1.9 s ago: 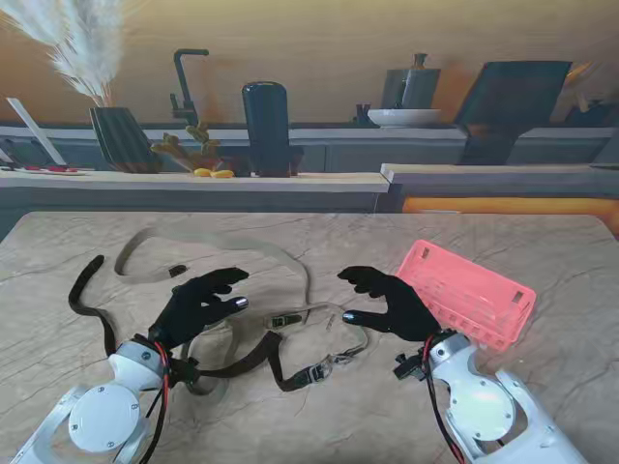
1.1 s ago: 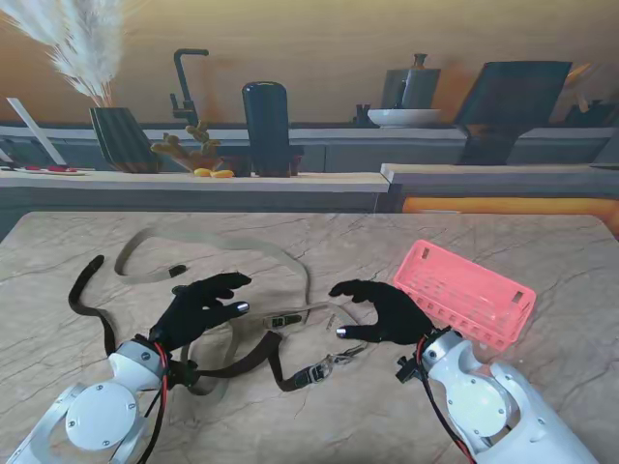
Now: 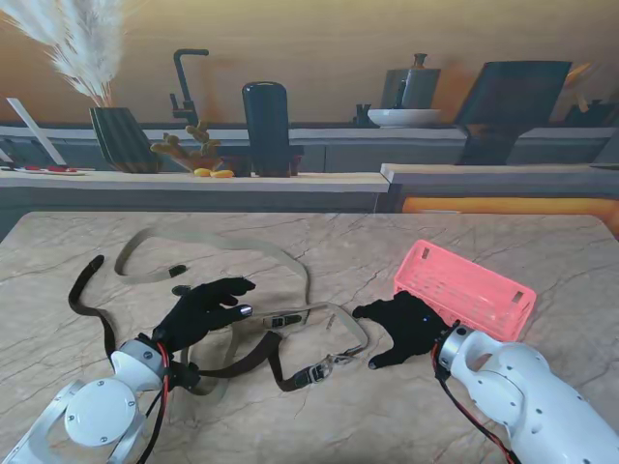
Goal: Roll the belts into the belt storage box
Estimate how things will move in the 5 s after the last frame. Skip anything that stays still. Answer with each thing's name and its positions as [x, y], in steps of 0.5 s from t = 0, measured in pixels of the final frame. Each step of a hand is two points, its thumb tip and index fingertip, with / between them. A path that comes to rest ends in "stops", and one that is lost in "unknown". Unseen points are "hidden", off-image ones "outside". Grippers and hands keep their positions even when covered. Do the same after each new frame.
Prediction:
beige woven belt: [250, 331] [250, 330] [249, 328] [250, 324] [252, 319] [255, 309] [256, 303] stops
left hand: [250, 310]/[254, 286] [248, 309]/[252, 285] [247, 308]/[251, 284] [248, 304]/[252, 281] [250, 300]/[254, 278] [259, 285]/[257, 258] [287, 274]/[279, 233] [305, 275]/[282, 230] [313, 261]/[295, 222] [316, 258]/[291, 218] [301, 265]/[286, 226]
right hand: [370, 365]/[354, 314] [359, 367]/[345, 314] [348, 354]/[339, 318] [349, 319]/[342, 293] [350, 284]/[346, 266] [350, 248]/[349, 230] [346, 237]/[344, 219] [327, 242]/[324, 225] [311, 253]/[308, 236] [303, 267]/[295, 244] [289, 295]/[281, 248]

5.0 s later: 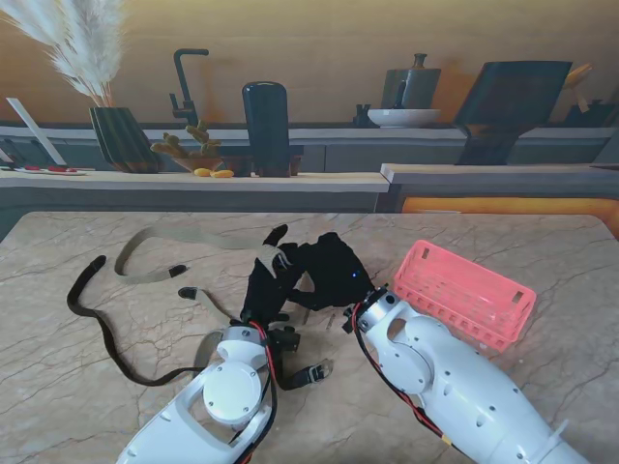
beige woven belt: [253, 302] [254, 302] [256, 303] [257, 304] [260, 303] [270, 295] stops
left hand: [301, 265]/[286, 226] [303, 269]/[296, 237] [308, 273]/[301, 248] [309, 277]/[302, 252] [310, 280]/[300, 253] [316, 278]/[307, 248] [322, 279]/[309, 236] [323, 277]/[309, 232] [317, 270]/[308, 238] [311, 263]/[308, 244] [311, 275]/[310, 249]
right hand: [289, 295]/[281, 248] [290, 300]/[294, 253] [294, 293]/[304, 257] [288, 285]/[304, 255] [289, 276]/[302, 253] [310, 259]/[326, 246] [318, 252]/[327, 262] [322, 252]/[325, 273] [318, 265]/[321, 280] [315, 277]/[316, 286] [308, 283]/[314, 278]

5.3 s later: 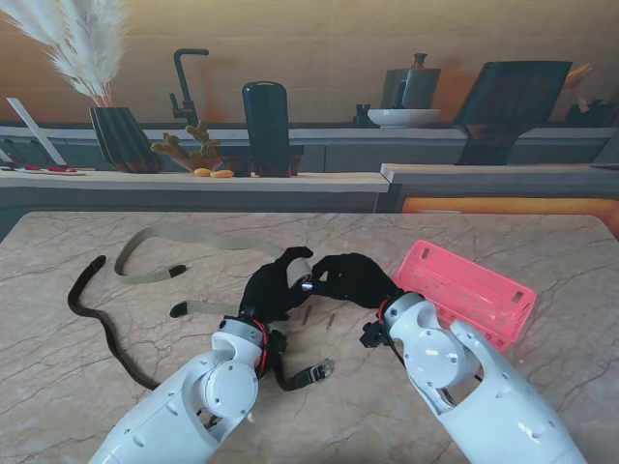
beige woven belt: [276, 293] [277, 293] [282, 291] [290, 283] [286, 283] [277, 288] [274, 286] [275, 284] [280, 286] [282, 287] [290, 282]
left hand: [311, 285]/[311, 252] [312, 288]/[311, 257] [315, 289]/[311, 254] [318, 287]/[310, 244] [324, 286]/[312, 235] [325, 284]/[316, 239] [319, 275]/[313, 248] [315, 272]/[310, 249] [319, 285]/[312, 249] [317, 291]/[311, 251] [317, 292]/[309, 248]
right hand: [304, 285]/[313, 270] [287, 284]/[305, 262] [298, 274]/[316, 256] [325, 250]/[335, 256] [326, 249]/[331, 271] [308, 262]/[312, 286] [309, 272]/[311, 287] [317, 279]/[320, 278] [306, 273]/[316, 264] [295, 278]/[311, 262] [314, 265]/[334, 249]

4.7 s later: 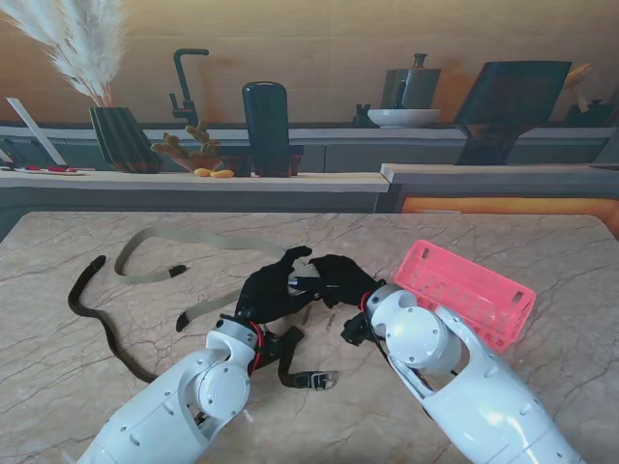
beige woven belt: [282, 288] [298, 276] [305, 268] [292, 275] [286, 275] [289, 273] [292, 274] [297, 277] [305, 275] [312, 272] [305, 274]
left hand: [316, 293]/[310, 251] [318, 292]/[309, 245] [326, 286]/[310, 234] [327, 284]/[310, 232] [322, 282]/[312, 243] [322, 274]/[319, 251] [319, 280]/[312, 257] [320, 295]/[315, 263] [320, 296]/[315, 259] [320, 297]/[314, 255] [321, 293]/[312, 248]
right hand: [290, 281]/[309, 262] [336, 250]/[358, 238] [340, 245]/[342, 269] [318, 259]/[322, 283] [303, 269]/[305, 291] [317, 280]/[316, 291] [328, 277]/[332, 270] [299, 280]/[313, 266] [315, 269]/[334, 256] [333, 258]/[355, 246] [322, 260]/[335, 262]

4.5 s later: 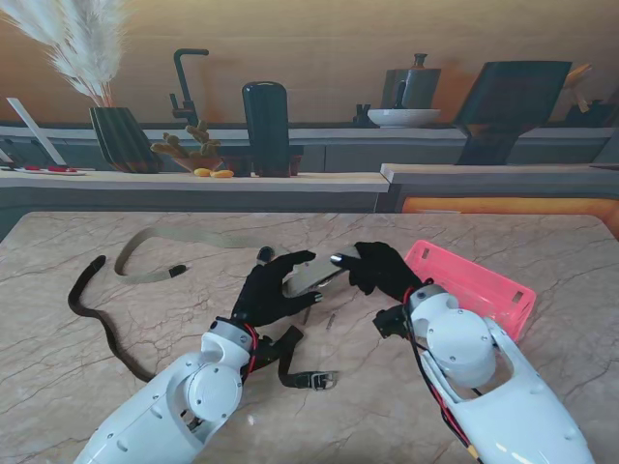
beige woven belt: [312, 272] [305, 274] [297, 277] [291, 279] [294, 278] [294, 271] [300, 276] [301, 280] [308, 277] [325, 265] [321, 262]
left hand: [320, 297]/[314, 255] [322, 293]/[312, 248] [323, 288]/[309, 240] [322, 285]/[309, 240] [319, 285]/[311, 253] [315, 277]/[306, 252] [310, 288]/[300, 259] [307, 295]/[296, 264] [312, 293]/[301, 262] [320, 290]/[312, 252] [327, 288]/[313, 240]
right hand: [333, 258]/[355, 246] [321, 260]/[334, 262] [310, 262]/[314, 279] [299, 266]/[295, 293] [309, 281]/[304, 298] [317, 300]/[316, 277] [303, 286]/[315, 263] [293, 288]/[313, 264] [303, 277]/[324, 259] [340, 251]/[358, 249] [342, 246]/[341, 271]

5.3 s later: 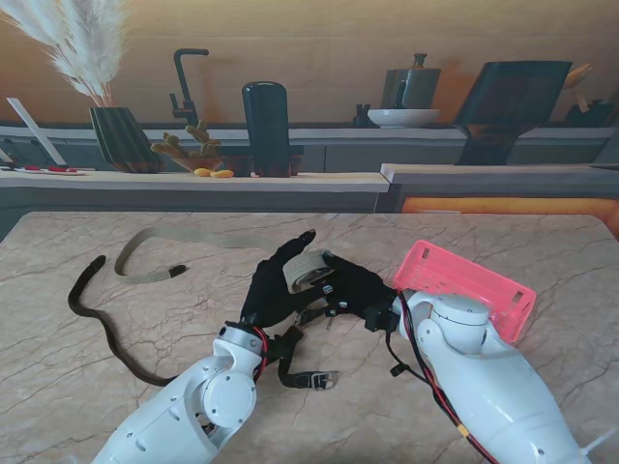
beige woven belt: [309, 270] [295, 277] [296, 274] [298, 272] [302, 277] [306, 281] [314, 277] [320, 269] [321, 261] [315, 264] [300, 269]
left hand: [330, 288]/[314, 232] [323, 287]/[306, 233] [321, 280]/[310, 244] [319, 277]/[313, 252] [318, 287]/[313, 257] [318, 293]/[314, 260] [321, 292]/[316, 256] [323, 290]/[316, 249] [324, 285]/[312, 241] [323, 282]/[308, 234] [320, 281]/[301, 228]
right hand: [325, 255]/[324, 280] [308, 274]/[305, 297] [317, 297]/[315, 298] [321, 312]/[322, 295] [306, 295]/[317, 277] [298, 281]/[317, 263] [315, 271]/[335, 257] [335, 254]/[347, 263] [345, 243]/[346, 268] [340, 245]/[334, 276] [319, 262]/[313, 288]

